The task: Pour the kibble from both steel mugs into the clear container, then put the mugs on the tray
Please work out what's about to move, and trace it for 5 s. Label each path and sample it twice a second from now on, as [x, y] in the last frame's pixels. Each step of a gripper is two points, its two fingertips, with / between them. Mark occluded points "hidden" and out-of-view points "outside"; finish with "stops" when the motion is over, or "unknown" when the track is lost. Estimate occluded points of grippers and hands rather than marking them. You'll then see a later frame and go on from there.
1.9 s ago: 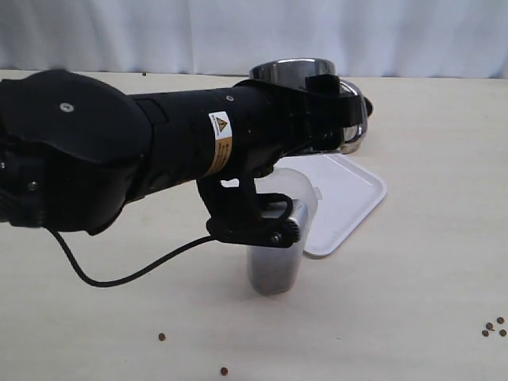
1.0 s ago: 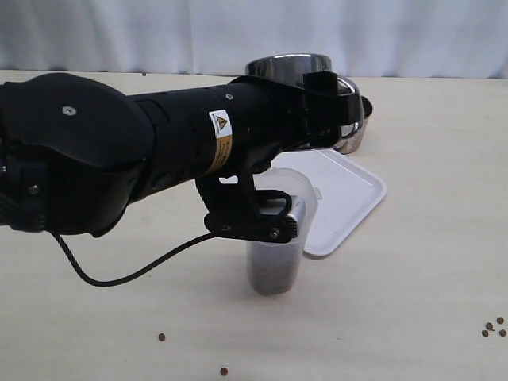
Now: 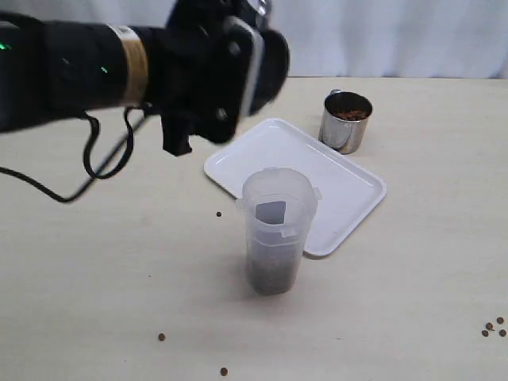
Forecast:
empty steel mug: [237, 33] [109, 14] [129, 132] [145, 164] [159, 180] [163, 182] stops
robot's left gripper: [250, 20]/[241, 83] [109, 3]/[147, 42] [143, 123]/[167, 148] [159, 164]/[178, 192] [178, 174]/[192, 205] [173, 169]/[193, 203] [171, 158]/[190, 195] [167, 108]/[187, 149] [116, 54]/[116, 54] outside outside

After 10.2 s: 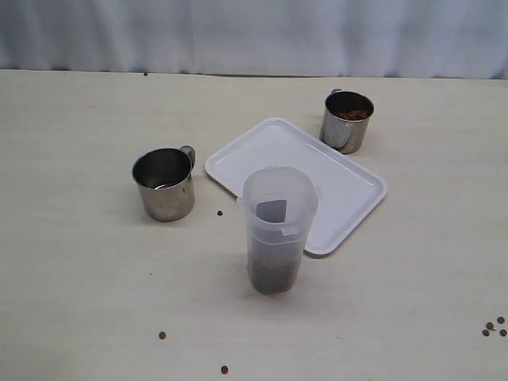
steel mug with kibble: [346, 121] [346, 121] [346, 121] [346, 121] [346, 121] [346, 121] [346, 121] [346, 121] [344, 121] [335, 118] [327, 115]
robot's right gripper: outside outside [439, 125]/[442, 124] [398, 146]/[401, 145] [364, 149]/[366, 148] [362, 150]/[364, 149] [347, 158]/[370, 146] [344, 146]/[376, 131] [341, 146]/[372, 132] [337, 140]/[366, 124] [313, 137]/[341, 120]

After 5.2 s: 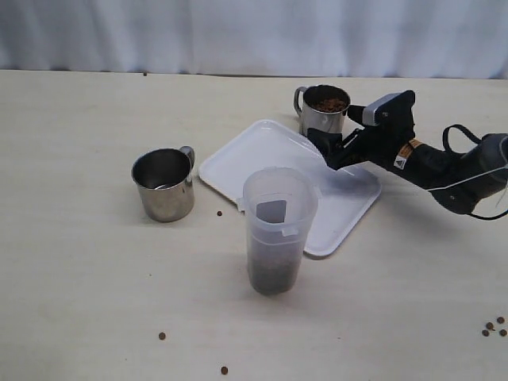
robot's right gripper: [311, 130]/[340, 114] [315, 124]/[346, 110] [305, 125]/[336, 110] [304, 125]/[335, 110] [299, 124]/[330, 109] [302, 121]/[334, 108] [300, 120]/[332, 109] [300, 115]/[332, 103] [296, 119]/[326, 108] stops

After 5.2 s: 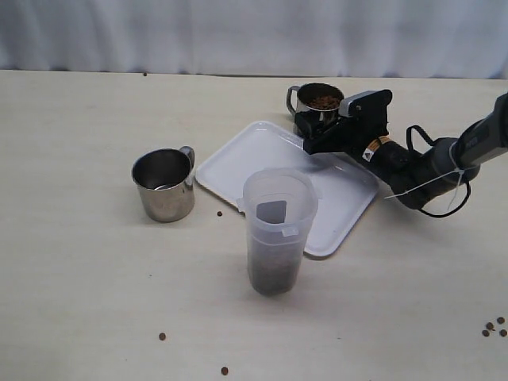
steel mug with kibble: [317, 111] [323, 99] [326, 98] [359, 96] [392, 94] [413, 93] [385, 97] [361, 98] [356, 95] stops
robot's right gripper: [299, 117]/[326, 108] [305, 101]/[333, 92] [309, 99]/[338, 91] [357, 86]/[391, 78] [392, 84]/[433, 75] [392, 94]/[432, 90] [367, 102]/[406, 94] [334, 106]/[377, 88] [327, 104]/[371, 83] [328, 105]/[372, 82] [326, 103]/[369, 76]

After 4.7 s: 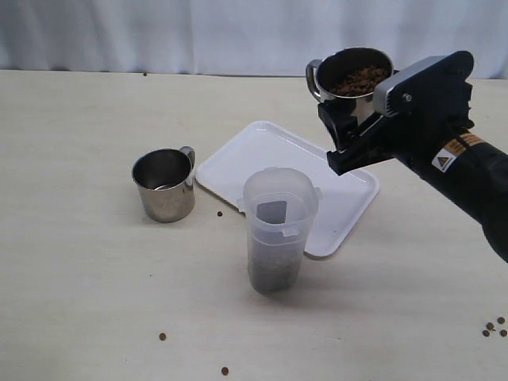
steel mug with kibble: [354, 95] [352, 93] [343, 93] [345, 104] [354, 125] [353, 128] [359, 124] [364, 127] [368, 130] [360, 135] [353, 138]
robot's right gripper: [327, 103]/[371, 79] [326, 103]/[369, 76] [313, 107]/[355, 76] [323, 111]/[366, 79] [327, 140]/[367, 102] [321, 155]/[356, 113] [340, 148]/[376, 100] [339, 162]/[370, 111] [349, 158]/[382, 103] [343, 164]/[376, 109] [337, 162]/[361, 102]

